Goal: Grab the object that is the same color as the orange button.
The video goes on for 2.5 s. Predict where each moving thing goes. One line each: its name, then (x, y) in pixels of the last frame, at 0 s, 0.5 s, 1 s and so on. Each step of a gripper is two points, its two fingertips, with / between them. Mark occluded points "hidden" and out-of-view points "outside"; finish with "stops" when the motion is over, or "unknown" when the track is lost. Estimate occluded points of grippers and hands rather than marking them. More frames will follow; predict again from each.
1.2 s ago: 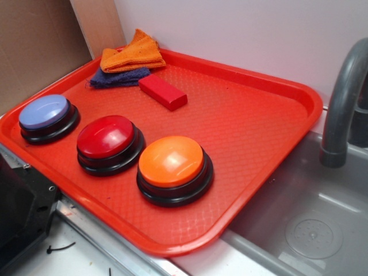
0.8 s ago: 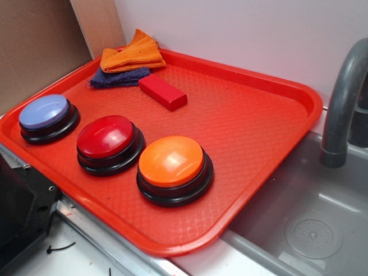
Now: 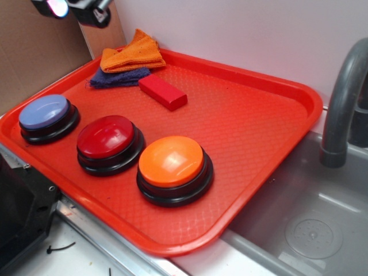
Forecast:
orange cloth: (133, 55) (133, 55) (133, 55) (133, 52) (119, 32) (104, 12)
dark purple cloth: (118, 76) (118, 76) (118, 76) (118, 75) (115, 78) (112, 81)
robot's right gripper: (62, 14)/(97, 20) (92, 34)/(123, 36) (115, 53)/(144, 55) (124, 61)/(147, 64) (120, 57)/(133, 59) (102, 11)/(111, 11)

